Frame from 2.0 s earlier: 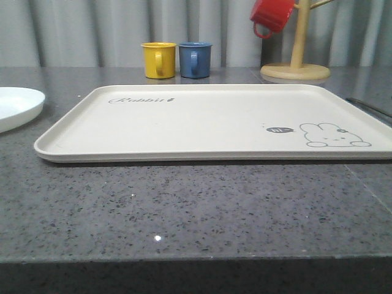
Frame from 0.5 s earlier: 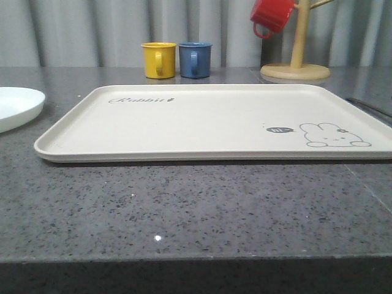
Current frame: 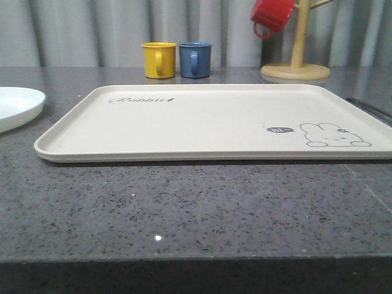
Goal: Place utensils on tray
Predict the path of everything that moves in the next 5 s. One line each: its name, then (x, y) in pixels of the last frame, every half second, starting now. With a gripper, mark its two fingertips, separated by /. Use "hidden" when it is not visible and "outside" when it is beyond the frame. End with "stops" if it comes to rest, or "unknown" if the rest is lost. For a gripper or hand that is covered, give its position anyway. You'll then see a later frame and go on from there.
white plate: (12, 108) (12, 108) (12, 108) (12, 108) (12, 108) (12, 108) (30, 87) (71, 41) (101, 69) (130, 98) (146, 113)
left gripper: outside outside outside outside outside (10, 129)/(4, 112) (37, 101)/(33, 88) (108, 39)/(102, 29) (139, 44)/(125, 36) (170, 49)/(149, 42) (157, 20)/(135, 18)

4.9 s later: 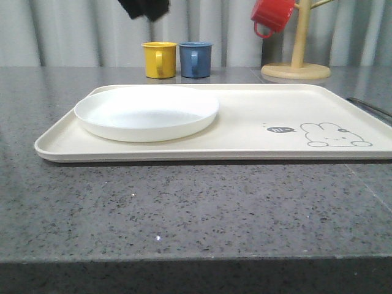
metal fork: (376, 110) (376, 110) (376, 110) (376, 110) (376, 110) (376, 110) (376, 110) (378, 108) (374, 60) (300, 87) (252, 108)
right gripper: outside outside outside outside outside outside (376, 119)/(391, 120) (384, 118)/(391, 119) (379, 71)/(387, 73) (297, 91)/(305, 92) (244, 109)/(252, 109)

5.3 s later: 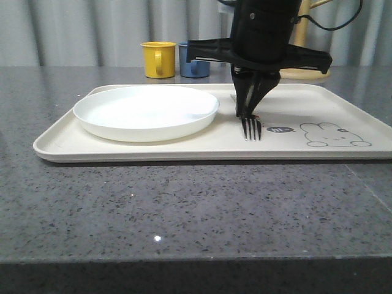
metal chopsticks: hidden hidden hidden hidden hidden hidden hidden hidden hidden (343, 82) (314, 106)
right gripper: (239, 116)/(247, 117) (240, 86)/(258, 87) (286, 35)/(315, 35) outside outside outside outside outside outside (335, 82)/(349, 84) (307, 106)/(322, 108)

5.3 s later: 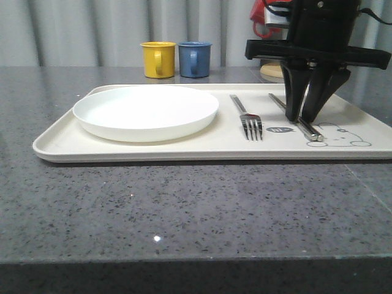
metal spoon: hidden hidden hidden hidden hidden hidden (384, 46) (370, 68) (355, 101) (346, 119) (346, 119)
right gripper: (292, 120)/(307, 121) outside outside outside outside outside outside (373, 75)/(380, 76) (347, 101)/(358, 102) (346, 84)/(360, 85) (377, 6)/(391, 6)

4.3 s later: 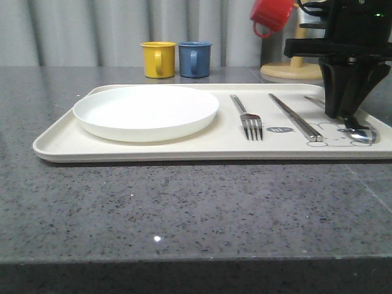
right gripper: (333, 117)/(346, 118) (365, 38)/(379, 38) outside outside outside outside outside outside outside outside outside

